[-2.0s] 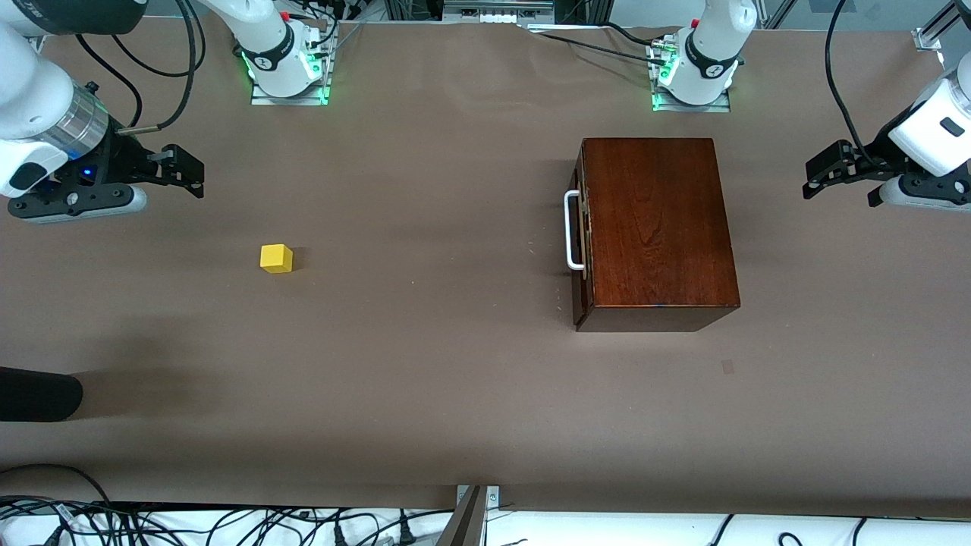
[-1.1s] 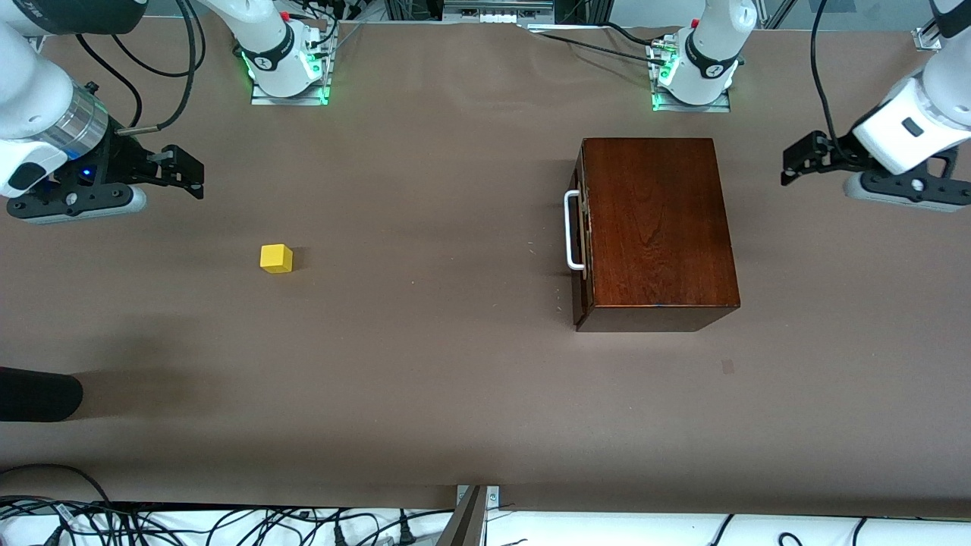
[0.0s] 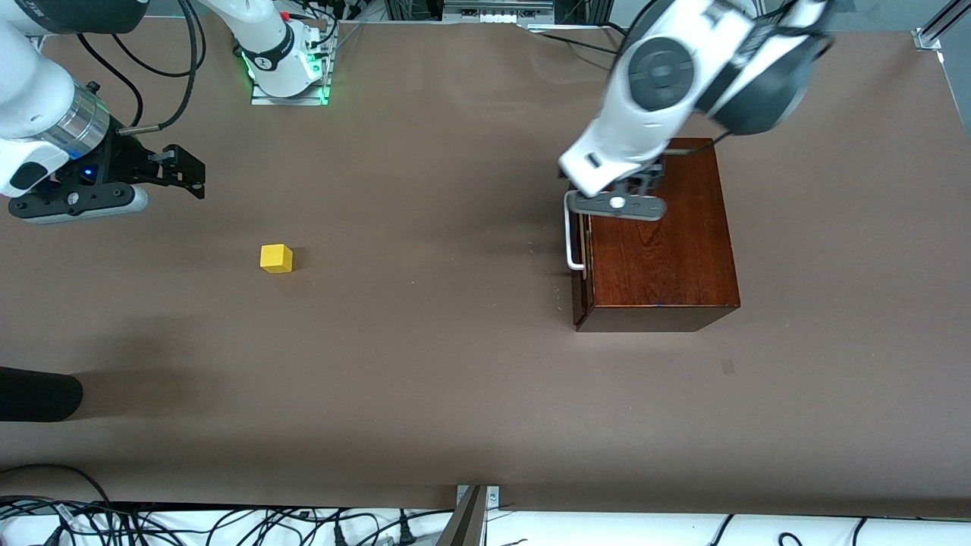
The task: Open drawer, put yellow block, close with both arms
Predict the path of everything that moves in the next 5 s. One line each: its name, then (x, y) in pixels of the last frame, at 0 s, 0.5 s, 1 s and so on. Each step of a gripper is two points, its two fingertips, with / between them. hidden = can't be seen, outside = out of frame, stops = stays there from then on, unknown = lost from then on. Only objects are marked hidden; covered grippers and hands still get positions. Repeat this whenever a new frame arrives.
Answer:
wooden drawer with white handle: (580, 232) (580, 232) (580, 232) (580, 232) (579, 232) (576, 232) (568, 232) (560, 232) stops
robot's left gripper: (577, 180)/(629, 185) (532, 196)/(579, 198) (533, 216)/(577, 217) (537, 226)/(579, 226) (535, 226)/(576, 226) (523, 227)/(564, 226) (497, 229)/(538, 227) (485, 227)/(526, 225) (479, 226)/(522, 223) (533, 203)/(583, 200) (671, 208)/(732, 207)
robot's right gripper: (137, 202)/(199, 194) (137, 202)/(199, 194) (137, 202)/(199, 194) (137, 202)/(199, 194) (137, 202)/(199, 194) (140, 203)/(202, 195) (144, 210)/(205, 201) (144, 202)/(205, 193) (168, 212)/(225, 204) (198, 233)/(248, 226) (222, 245)/(267, 239)

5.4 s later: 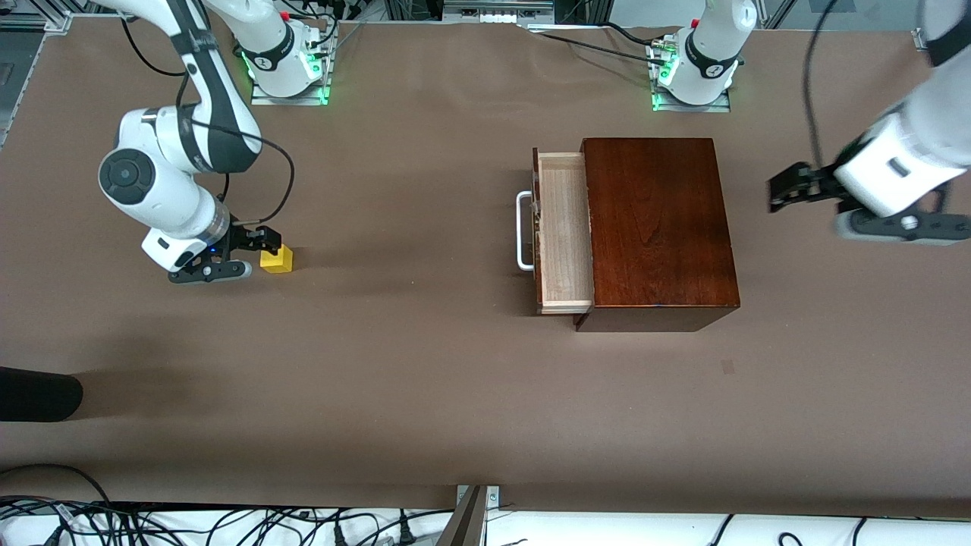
yellow block: (276, 258) (276, 258) (276, 258) (275, 259) (277, 262) (306, 243) (437, 203) (523, 182) (562, 179) (562, 189) (560, 198)
robot's left gripper: (773, 204)/(837, 208) (814, 202)/(878, 207) (802, 197)/(865, 198) stops
robot's right gripper: (228, 256)/(272, 251) (240, 260)/(281, 256) (247, 256)/(287, 254) (258, 256)/(286, 255) (264, 258)/(288, 257) (284, 242)/(312, 235) (417, 203)/(440, 186) (536, 178)/(548, 156) (557, 192)/(560, 169) (560, 200)/(558, 179) (556, 211)/(553, 190)

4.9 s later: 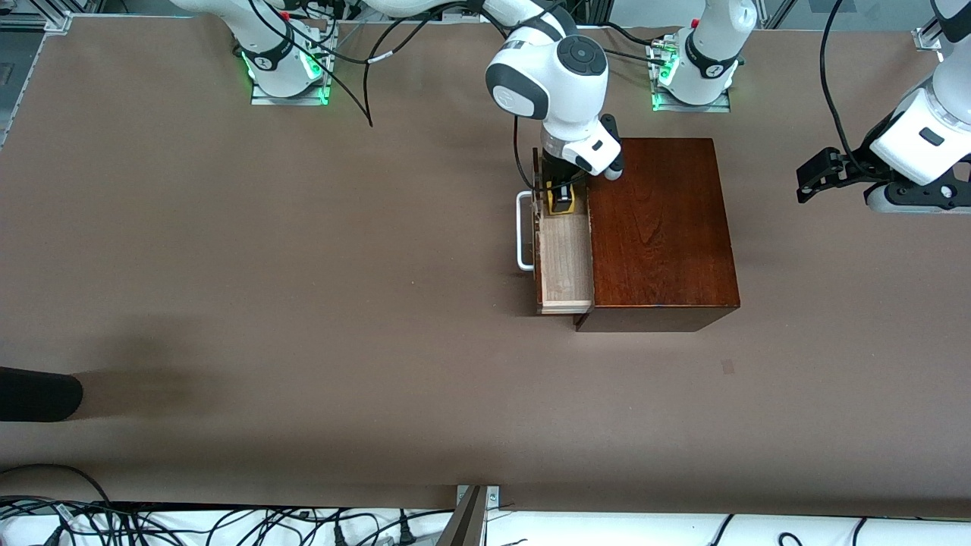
robot's left gripper: (802, 195)/(865, 197) (802, 195)/(865, 197) (802, 195)/(865, 197) (802, 195)/(865, 197) (802, 195)/(865, 197) (783, 186)/(845, 190) (702, 148)/(756, 176) (591, 112)/(625, 155) (519, 127)/(539, 173) (484, 152)/(499, 195) (484, 189)/(483, 229)
robot's right gripper: (557, 209)/(554, 188) (553, 216)/(550, 195) (553, 218)/(550, 196) (566, 218)/(560, 181) (532, 228)/(536, 187) (408, 227)/(438, 180) (252, 194)/(310, 151) (120, 172)/(181, 139) (88, 169)/(150, 146) (100, 176)/(163, 161) (100, 181)/(161, 167)

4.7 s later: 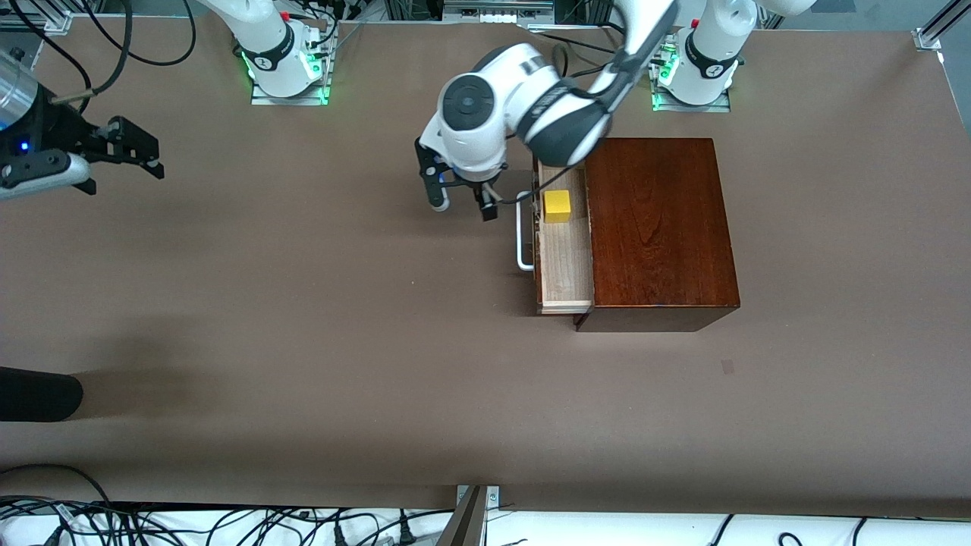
wooden drawer with white handle: (557, 232) (557, 232) (561, 232) (569, 232) (577, 232) stops
robot's left gripper: (476, 167)/(488, 208) (494, 197)/(489, 237) (514, 209)/(510, 250) (555, 219)/(549, 261) (562, 221)/(555, 263) (559, 212)/(560, 257) (632, 187)/(652, 237) (759, 206)/(804, 252) (832, 182)/(897, 212) (816, 194)/(879, 213) (823, 192)/(885, 195)
robot's right gripper: (97, 188)/(160, 174) (97, 173)/(158, 159) (98, 164)/(159, 150) (87, 169)/(150, 155) (85, 173)/(149, 160) stops

